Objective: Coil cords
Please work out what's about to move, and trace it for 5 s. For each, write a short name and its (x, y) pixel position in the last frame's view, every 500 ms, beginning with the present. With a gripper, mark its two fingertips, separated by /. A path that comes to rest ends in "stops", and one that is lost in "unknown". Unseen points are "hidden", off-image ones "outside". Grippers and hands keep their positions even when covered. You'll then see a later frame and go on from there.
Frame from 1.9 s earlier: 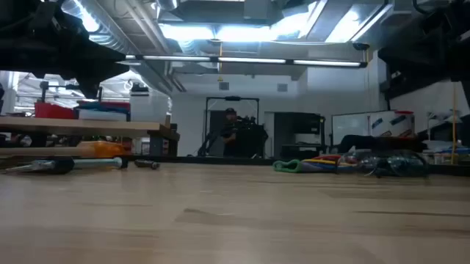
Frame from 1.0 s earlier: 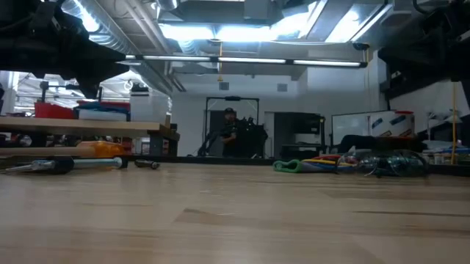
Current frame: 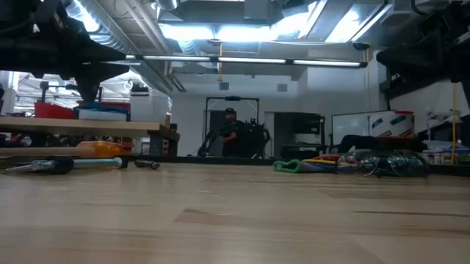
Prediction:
robot's left gripper: (129, 70)/(125, 60) (128, 71)/(126, 59) (128, 72)/(127, 59) (130, 72)/(128, 60) (131, 71)/(129, 62) (131, 71)/(129, 63) (132, 78)/(130, 69) (132, 97)/(132, 89) (132, 105)/(132, 98) stops
robot's right gripper: (379, 61)/(378, 62) (379, 62)/(378, 63) (376, 54)/(375, 55) (373, 48)/(372, 50) (371, 45)/(363, 62) (366, 58)/(362, 73) (386, 66)/(386, 79) (406, 126)/(414, 131) (413, 149)/(421, 149) (407, 150)/(418, 150) (395, 149)/(406, 151)

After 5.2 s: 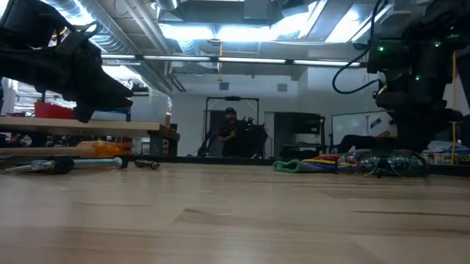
black spool with white labels: (389, 162) (389, 162) (383, 162) (364, 162) (360, 162) (360, 162) (360, 162) (360, 162) (352, 157) (332, 143) (312, 130)
green cord: (389, 163) (389, 163) (383, 163) (362, 163) (358, 163) (358, 163) (358, 163) (358, 163) (350, 158) (330, 145) (309, 132)
clear safety glasses: (383, 164) (383, 164) (383, 164) (376, 163) (373, 163) (373, 163) (373, 163) (373, 163) (372, 163) (370, 163) (367, 163)
red and white box: (391, 128) (391, 128) (375, 128) (370, 125) (360, 124) (359, 132) (358, 133) (358, 133) (356, 133) (354, 133) (351, 134)
robot's right gripper: (402, 151)/(414, 152) (402, 155)/(414, 158) (380, 155)/(390, 162) (377, 160)/(387, 168) (379, 163)/(380, 164) (378, 163)/(378, 163) (370, 158)/(372, 159) (365, 155)/(374, 163) (358, 153)/(367, 162) (344, 157)/(348, 164) (329, 138)/(329, 138)

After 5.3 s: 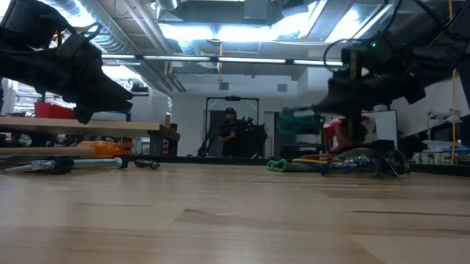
black spool with white labels: (300, 122) (288, 66) (269, 41) (256, 29) (252, 37) (250, 43) (251, 47) (253, 55) (254, 61) stops
green cord: (297, 125) (285, 70) (266, 44) (253, 31) (249, 39) (246, 46) (247, 48) (250, 56) (250, 66) (251, 72) (251, 71)
red and white box: (349, 134) (341, 136) stops
robot's left gripper: (131, 107)/(132, 100) (131, 107)/(132, 100) (137, 72)/(134, 60) (134, 19)/(125, 5) (201, 19)/(196, 10) (227, 36)/(227, 30) (227, 34)/(227, 32) (228, 21)/(228, 21) (221, 45)/(221, 45) (212, 72)/(212, 69) (212, 74)/(213, 67)
robot's right gripper: (313, 109)/(313, 109) (305, 58)/(305, 58) (288, 29)/(288, 29) (275, 32)/(275, 32) (274, 45)/(274, 45) (275, 51)/(275, 51) (273, 47)/(273, 47) (281, 69)/(281, 69) (279, 80)/(279, 80) (273, 69)/(273, 69) (275, 70)/(275, 70)

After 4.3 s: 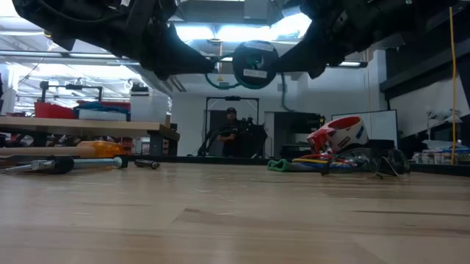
black spool with white labels: (255, 65) (255, 62) (253, 55) (252, 48) (264, 74) (277, 100) (275, 94) (259, 69) (256, 59) (254, 52) (254, 50)
green cord: (250, 73) (251, 72) (249, 67) (248, 62) (251, 84) (259, 112) (278, 128) (261, 106) (257, 100) (253, 94) (252, 92)
robot's left gripper: (213, 68)/(213, 68) (209, 82)/(209, 75) (217, 59)/(218, 50) (219, 66)/(220, 60) (207, 97)/(207, 97) (188, 125)/(188, 125) (164, 151)/(164, 151) (212, 71)/(212, 71) (215, 60)/(215, 59) (216, 61)/(216, 61) (218, 79)/(221, 72)
robot's right gripper: (274, 71)/(274, 71) (274, 71)/(274, 71) (274, 64)/(274, 64) (270, 53)/(270, 53) (293, 97)/(293, 97) (301, 107)/(301, 107) (296, 105)/(296, 105) (279, 85)/(279, 85) (273, 66)/(273, 66) stops

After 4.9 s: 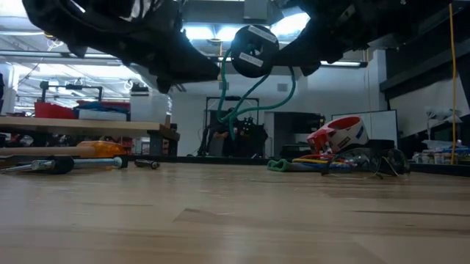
black spool with white labels: (254, 51) (252, 46) (249, 41) (256, 55) (269, 81) (282, 108) (283, 113) (274, 98) (267, 88) stops
green cord: (253, 94) (249, 87) (246, 80) (242, 85) (239, 98) (236, 112) (246, 127) (245, 123) (238, 113) (238, 108) (239, 92)
robot's left gripper: (218, 77)/(220, 72) (217, 69)/(216, 58) (222, 54)/(222, 43) (225, 41)/(225, 41) (220, 32)/(220, 32) (158, 107)/(157, 106) (181, 98)/(180, 96) (204, 66)/(206, 55) (218, 71)/(221, 61) (225, 67)/(226, 65) (230, 40)/(230, 40)
robot's right gripper: (273, 63)/(273, 63) (268, 65)/(268, 65) (264, 50)/(264, 50) (276, 76)/(276, 76) (298, 114)/(298, 114) (309, 125)/(309, 125) (304, 121)/(304, 121) (295, 110)/(295, 110) (282, 89)/(282, 89) (283, 91)/(283, 91) (291, 102)/(291, 102)

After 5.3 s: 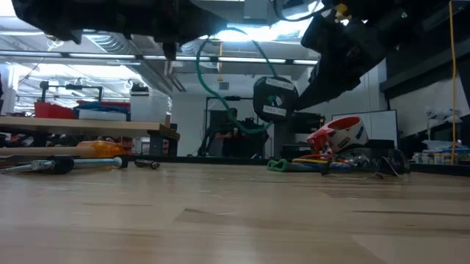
black spool with white labels: (275, 100) (268, 89) (264, 82) (263, 80) (262, 78) (268, 87) (275, 99) (274, 99) (270, 91) (263, 78) (260, 70)
green cord: (242, 82) (241, 102) (242, 105) (243, 101) (239, 101) (244, 95) (231, 119) (247, 141) (258, 153) (253, 152) (251, 149)
robot's left gripper: (226, 22)/(226, 22) (161, 27)/(161, 27) (203, 56)/(203, 51) (225, 48)/(226, 34) (235, 58)/(238, 48) (234, 45)/(234, 45) (193, 49)/(193, 49) (188, 67)/(185, 59) (227, 77)/(228, 69) (237, 55)/(239, 46) (238, 56)/(240, 47)
robot's right gripper: (296, 110)/(296, 110) (293, 109)/(293, 109) (283, 91)/(283, 91) (282, 91)/(282, 91) (279, 86)/(279, 86) (287, 97)/(287, 97) (298, 112)/(298, 112) (294, 108)/(294, 108) (288, 94)/(288, 94) (285, 90)/(285, 90) (278, 80)/(278, 80)

